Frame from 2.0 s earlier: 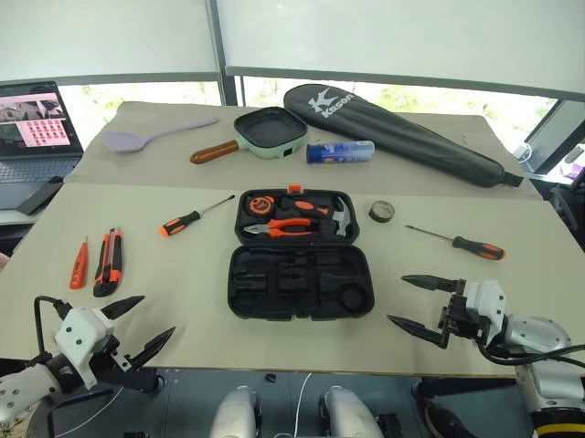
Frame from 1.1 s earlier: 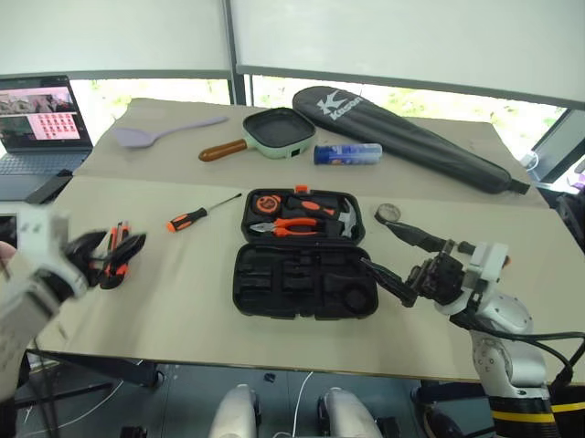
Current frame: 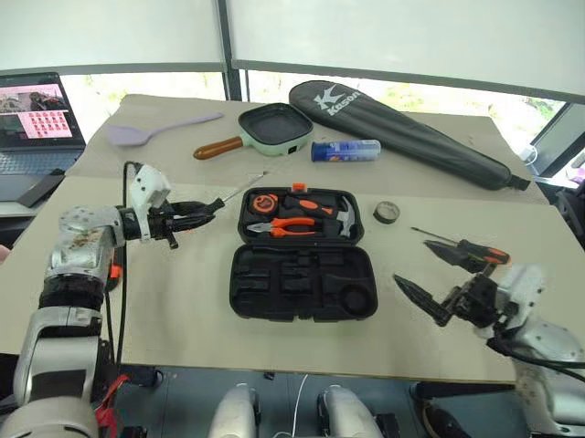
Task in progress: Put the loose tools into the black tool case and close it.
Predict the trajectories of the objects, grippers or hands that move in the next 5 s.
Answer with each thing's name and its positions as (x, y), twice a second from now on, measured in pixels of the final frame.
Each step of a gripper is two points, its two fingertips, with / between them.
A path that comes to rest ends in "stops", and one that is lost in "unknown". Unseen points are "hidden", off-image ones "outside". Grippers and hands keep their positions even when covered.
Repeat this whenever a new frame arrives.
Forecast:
black and orange screwdriver: (224, 201) (285, 260) (285, 256) (285, 255) (287, 255) (287, 255) (282, 256) stops
black and orange screwdriver: (467, 245) (465, 245) (469, 247) (470, 247) (472, 248) (472, 248) (463, 245) (460, 242) (454, 239) (440, 241) (335, 238)
orange voltage tester pen: (80, 260) (80, 261) (85, 258) (86, 257) (90, 256) (89, 257) (86, 262) (77, 267) stops
left gripper: (210, 206)/(216, 216) (277, 257)/(276, 265) (279, 255)/(278, 262) (296, 236)/(296, 241) (292, 249)/(292, 253) (285, 236)/(292, 251) (207, 247)/(219, 285) (240, 242)/(250, 284) (246, 239)/(252, 283) (244, 236)/(251, 281) (226, 256)/(235, 298)
right gripper: (423, 242)/(393, 274) (420, 257)/(399, 296) (411, 257)/(391, 296) (407, 259)/(388, 297) (408, 256)/(387, 293) (463, 262)/(431, 290) (534, 297)/(493, 310) (483, 243)/(471, 246) (476, 243)/(459, 254) (458, 244)/(449, 255) (351, 232)/(353, 247)

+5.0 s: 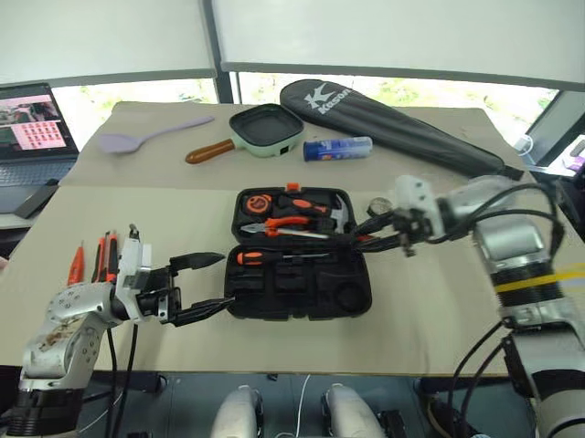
black and orange screwdriver: (335, 238) (323, 254) (315, 265) stops
orange voltage tester pen: (76, 266) (78, 266) (79, 266) (78, 266) (79, 266) (79, 266) (79, 266) (74, 266) (79, 262) (85, 259) (109, 253)
left gripper: (226, 256)/(235, 298) (217, 262)/(228, 303) (211, 264)/(224, 304) (211, 263)/(225, 302) (202, 267)/(218, 306) (191, 274)/(210, 310) (57, 336)/(101, 337) (64, 266)/(69, 273) (88, 256)/(92, 262) (93, 257)/(95, 264) (112, 255)/(112, 265)
right gripper: (351, 232)/(353, 247) (340, 245)/(340, 260) (329, 254)/(328, 267) (311, 257)/(309, 263) (306, 261)/(305, 266) (305, 262)/(304, 266) (377, 258)/(368, 305) (357, 227)/(346, 280) (335, 215)/(327, 270) (331, 208)/(323, 263) (345, 221)/(338, 273)

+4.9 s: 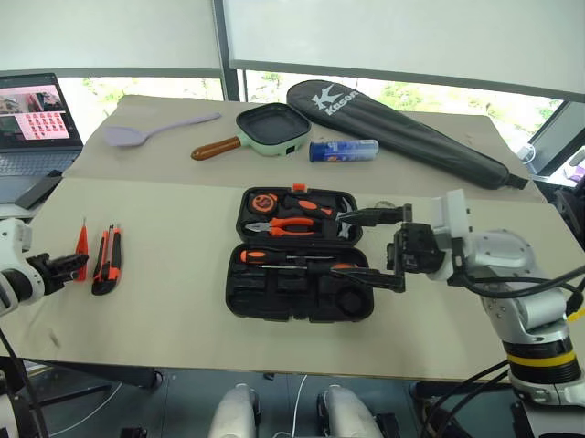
orange voltage tester pen: (81, 252) (221, 255) (272, 276) (276, 274) (274, 276) (276, 274) (278, 273) (279, 273) (278, 273) (276, 275) (273, 276)
left gripper: (88, 255)/(86, 265) (211, 253)/(216, 266) (259, 270)/(260, 281) (267, 268)/(267, 279) (263, 268)/(263, 280) (269, 256)/(275, 287) (285, 266)/(287, 277) (291, 270)/(291, 274) stops
right gripper: (336, 217)/(330, 270) (380, 238)/(372, 284) (382, 246)/(370, 292) (382, 250)/(368, 296) (379, 251)/(367, 296) (377, 253)/(365, 297) stops

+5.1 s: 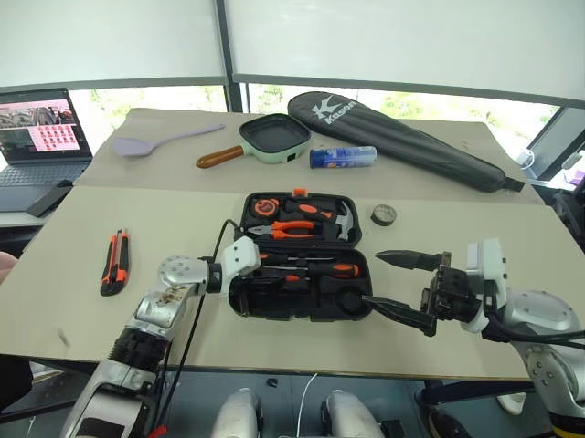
orange and black utility knife: (115, 263) (115, 262) (113, 263) (110, 262) (142, 266) (221, 280) (285, 292) (292, 297) stops
left gripper: (286, 272)/(286, 276) (163, 280)/(190, 294) (86, 290)/(125, 298) (99, 273)/(128, 271) (134, 265)/(157, 262) (209, 276)/(218, 281) (271, 287)/(269, 298) (278, 292)/(283, 311) (306, 248)/(311, 291) (299, 289)/(298, 294) (299, 286)/(299, 294)
right gripper: (375, 255)/(361, 297) (384, 260)/(372, 306) (380, 256)/(367, 302) (365, 240)/(350, 287) (369, 237)/(352, 283) (391, 249)/(375, 295) (409, 259)/(391, 303) (405, 258)/(387, 302) (399, 257)/(382, 300) (402, 266)/(383, 305) (410, 262)/(388, 299)

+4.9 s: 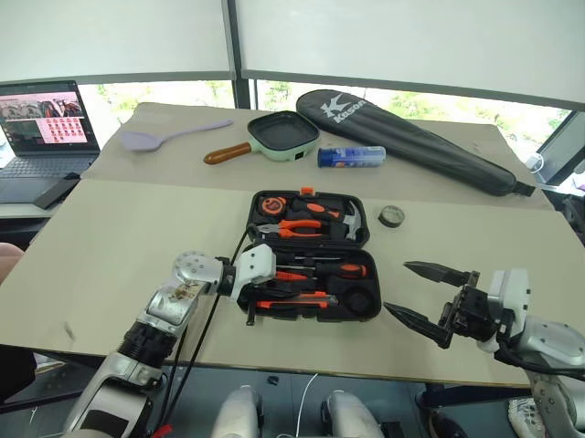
black tool case: (308, 258) (308, 258) (299, 257) (300, 257) (301, 257) (300, 256) (302, 255) (301, 255) (301, 255) (300, 255) (297, 277)
black and orange screwdriver: (290, 257) (290, 257) (280, 258) (280, 258) (281, 258) (281, 257) (282, 255) (282, 255) (281, 255) (281, 255) (278, 277)
black and orange screwdriver: (324, 269) (324, 269) (315, 268) (317, 269) (318, 269) (317, 268) (319, 266) (319, 266) (318, 266) (316, 266) (315, 291)
orange voltage tester pen: (280, 276) (280, 276) (270, 276) (270, 278) (270, 278) (270, 277) (271, 274) (271, 274) (270, 274) (270, 275) (265, 298)
orange and black utility knife: (292, 300) (292, 300) (283, 299) (284, 302) (285, 302) (284, 301) (285, 298) (286, 298) (285, 298) (283, 297) (278, 325)
roll of black tape: (391, 216) (391, 216) (379, 212) (383, 211) (383, 210) (373, 204) (351, 285) (357, 294) (354, 295) (352, 297) (351, 328)
left gripper: (300, 291)/(298, 296) (297, 266)/(302, 287) (235, 230)/(246, 258) (231, 226)/(245, 257) (236, 229)/(250, 262) (242, 257)/(249, 299) (250, 284)/(248, 331) (249, 284)/(248, 328) (242, 263)/(242, 288) (236, 243)/(236, 247) (237, 260)/(237, 265)
right gripper: (403, 264)/(383, 302) (440, 255)/(410, 287) (464, 245)/(431, 268) (407, 221)/(391, 245) (375, 208)/(373, 224) (373, 206)/(370, 216) (352, 291)/(346, 301) (360, 292)/(355, 303) (360, 268)/(357, 276) (360, 245)/(359, 248) (357, 267)/(356, 272)

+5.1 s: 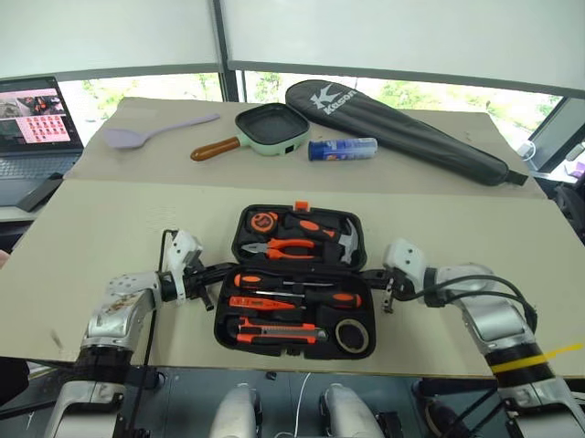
black tool case: (296, 283) (295, 284) (296, 280) (296, 276) (297, 271) (296, 272) (300, 301) (301, 308) (298, 304) (293, 281) (294, 271)
left gripper: (237, 265)/(236, 269) (199, 238)/(217, 250) (214, 235)/(229, 244) (231, 235)/(239, 242) (249, 235)/(249, 239) (229, 241)/(230, 247) (204, 262)/(219, 289) (198, 259)/(211, 279) (233, 256)/(233, 260) (222, 271)/(222, 276) (214, 242)/(215, 245)
right gripper: (356, 273)/(356, 277) (396, 264)/(382, 279) (383, 256)/(369, 270) (369, 249)/(362, 259) (355, 242)/(354, 247) (365, 246)/(362, 253) (384, 263)/(373, 293) (393, 311)/(385, 333) (360, 346)/(359, 350) (346, 289)/(345, 292) (357, 269)/(357, 272)

